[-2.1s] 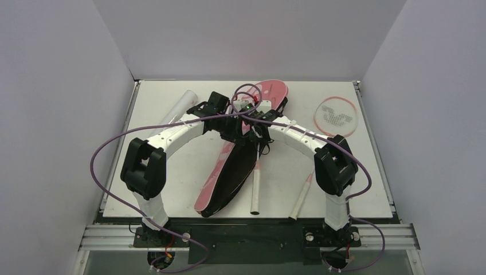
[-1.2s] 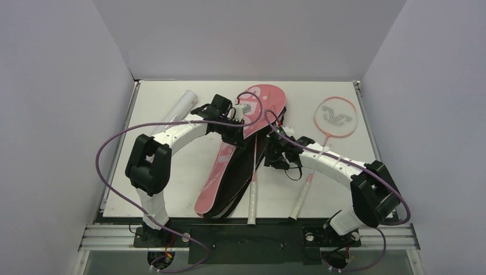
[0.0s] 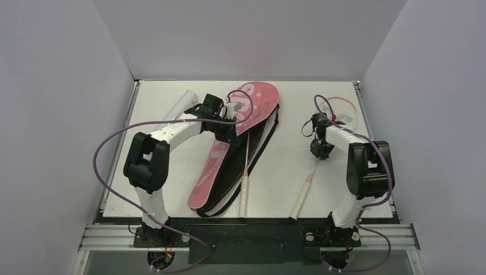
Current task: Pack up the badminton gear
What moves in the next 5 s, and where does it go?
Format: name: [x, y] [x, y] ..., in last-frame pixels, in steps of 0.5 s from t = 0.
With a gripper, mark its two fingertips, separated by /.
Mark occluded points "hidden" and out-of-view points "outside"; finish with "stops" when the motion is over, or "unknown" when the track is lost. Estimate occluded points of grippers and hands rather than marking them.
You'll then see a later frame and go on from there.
pink badminton racket with white grip: [248, 153] [248, 152] [250, 146] [251, 145] [251, 145] [250, 145] [248, 142] [247, 145] [250, 150] stops
pink badminton racket with white grip: [320, 153] [308, 160] [291, 190] [282, 190] [269, 173] [254, 162] [244, 156] [242, 158] [244, 164] stops
robot's right gripper: [319, 157]/[320, 158] [304, 156]/[304, 156] [289, 194]/[289, 194] [281, 193]/[281, 193] [267, 171]/[267, 171] [251, 161]/[251, 161] [243, 156]/[243, 156] [238, 152]/[240, 152] [246, 150]/[253, 150] [252, 136]/[258, 138] [256, 146]/[261, 148]

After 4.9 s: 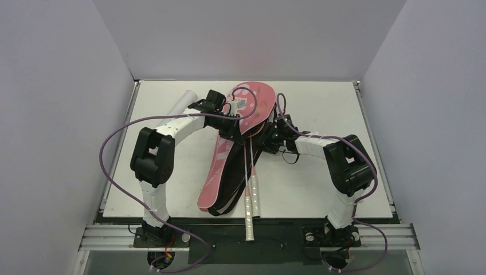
pink and black racket bag: [238, 144] [238, 144] [238, 144] [243, 146] [247, 145] [251, 145] [251, 146] [250, 147] [251, 148] stops
pink badminton racket with white grip: [246, 166] [246, 166] [246, 166] [246, 167] [239, 169] [243, 170] [243, 171] [240, 171] stops
robot's left gripper: [243, 143]/[243, 143] [243, 143]/[243, 143] [243, 143]/[243, 143] [238, 140]/[246, 142] [247, 140]/[255, 145] [249, 144]/[259, 152] [249, 152]/[251, 154] [246, 151]/[247, 152] [246, 155]/[246, 156] stops
robot's right gripper: [255, 145]/[260, 147] [257, 146]/[262, 149] [256, 147]/[257, 148] [260, 146]/[260, 146] [254, 136]/[254, 136] [254, 135]/[254, 135] [253, 137]/[253, 137] [258, 124]/[266, 129] [269, 114]/[275, 120] [275, 115]/[281, 122] [277, 112]/[281, 117]

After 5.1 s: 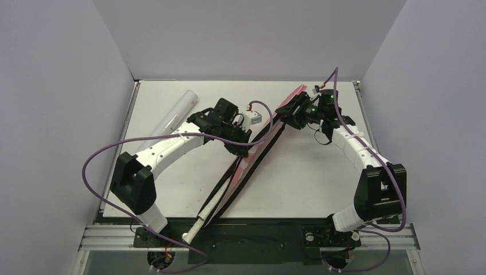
pink and black racket bag: [253, 151] [253, 152] [253, 152] [253, 152] [253, 152] [253, 152] [253, 152] [252, 152] [252, 150] [249, 140] [246, 131]
pink badminton racket with white grip: [248, 156] [248, 156] [248, 156] [248, 156] [248, 156] [248, 156] [247, 156] [246, 155] [245, 151] [245, 143] [245, 135]
pink badminton racket with white grip: [236, 170] [236, 170] [235, 171] [235, 171] [235, 171] [235, 171] [235, 171] [234, 170] [234, 165] [239, 158] [243, 150]
robot's left gripper: [247, 155]/[248, 156] [247, 155]/[248, 156] [247, 155]/[248, 156] [247, 156]/[248, 157] [247, 156]/[248, 157] [247, 156]/[248, 157] [247, 156]/[248, 157] [243, 157]/[244, 158] [246, 144]/[247, 144] [241, 121]/[243, 121] [242, 127]/[243, 127]
robot's right gripper: [277, 113]/[281, 118] [279, 117]/[282, 120] [281, 117]/[283, 120] [282, 116]/[283, 119] [283, 116]/[284, 117] [283, 117]/[283, 117] [261, 132]/[261, 132] [245, 149]/[245, 149] [253, 145]/[262, 148] [254, 138]/[268, 137] [239, 148]/[255, 141]

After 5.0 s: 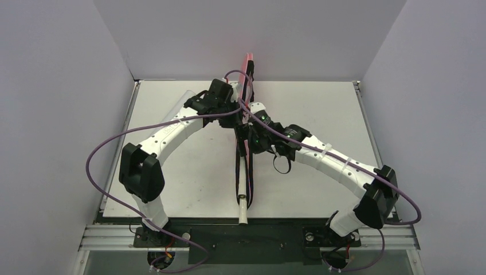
pink and black racket bag: [245, 131] [246, 130] [245, 130] [247, 133] [250, 137] [253, 140] [252, 143] [250, 146] [249, 147] [246, 139] [245, 134]
pink badminton racket with white grip: [245, 134] [245, 134] [243, 135] [248, 137] [255, 139] [259, 142] [258, 146] [256, 149] [256, 150] [254, 142] [252, 137]
pink badminton racket with white grip: [244, 150] [245, 149] [242, 150] [251, 152] [263, 154] [269, 156] [269, 159] [268, 162] [267, 163] [267, 154] [267, 147]
robot's left gripper: [242, 127]/[243, 127] [242, 127]/[243, 126] [242, 126]/[243, 126] [237, 125]/[244, 124] [213, 111]/[225, 116] [217, 106]/[216, 131] [233, 109]/[228, 133] [238, 117]/[230, 134] [233, 132]/[232, 133] [233, 127]/[233, 128] [231, 126]/[231, 127]
robot's right gripper: [239, 148]/[254, 141] [232, 143]/[248, 135] [233, 143]/[240, 139] [242, 143]/[242, 143] [259, 151]/[259, 151] [263, 153]/[263, 153] [262, 157]/[262, 157] [260, 161]/[261, 161] [261, 161]/[261, 160] [266, 148]/[270, 145] [253, 122]/[267, 123]

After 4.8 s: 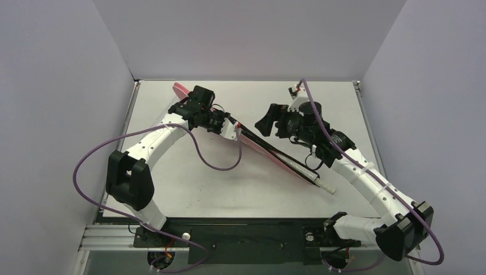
pink and black racket bag: [245, 134] [245, 134] [245, 134] [245, 134] [245, 134] [245, 134] [246, 134] [248, 136] [250, 138] stops
pink badminton racket with white grip: [267, 147] [267, 147] [267, 147] [267, 147] [267, 147] [268, 146] [269, 145] [271, 146] [273, 148] stops
robot's left gripper: [231, 125]/[231, 127] [231, 126]/[231, 128] [232, 126]/[231, 128] [231, 126]/[231, 127] [231, 126]/[231, 127] [231, 127]/[231, 128] [232, 127]/[232, 128] [233, 126]/[233, 128] [237, 118]/[233, 136] [261, 135]/[255, 156] [265, 142]/[262, 149]
robot's right gripper: [256, 125]/[273, 121] [247, 121]/[257, 126] [244, 123]/[251, 128] [246, 128]/[249, 131] [247, 130]/[248, 130] [249, 129]/[249, 129] [259, 133]/[259, 133] [278, 143]/[278, 143] [283, 150]/[283, 150] stops

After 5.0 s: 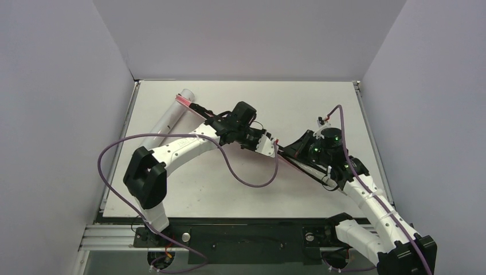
pink and black racket bag: [254, 138] [255, 137] [251, 132] [246, 128] [242, 125] stops
pink badminton racket with white grip: [260, 140] [261, 137] [256, 130] [251, 123] [247, 119] [245, 118] [245, 118] [243, 119] stops
pink badminton racket with white grip: [276, 148] [278, 144] [275, 133] [273, 121] [270, 113] [268, 112] [268, 112] [260, 115] [247, 120] stops
robot's left gripper: [265, 142]/[263, 148] [268, 137]/[267, 137] [260, 128]/[260, 129] [252, 114]/[252, 115] [242, 116]/[243, 117] stops
robot's right gripper: [284, 148]/[284, 148] [288, 136]/[288, 136] [299, 104]/[307, 106] [351, 93]/[351, 93] [368, 93]/[368, 93] [360, 90]/[360, 90] [359, 86]/[359, 86] [342, 84]/[342, 84] [320, 94]/[320, 94] [328, 96]/[328, 96] [329, 87]/[329, 87]

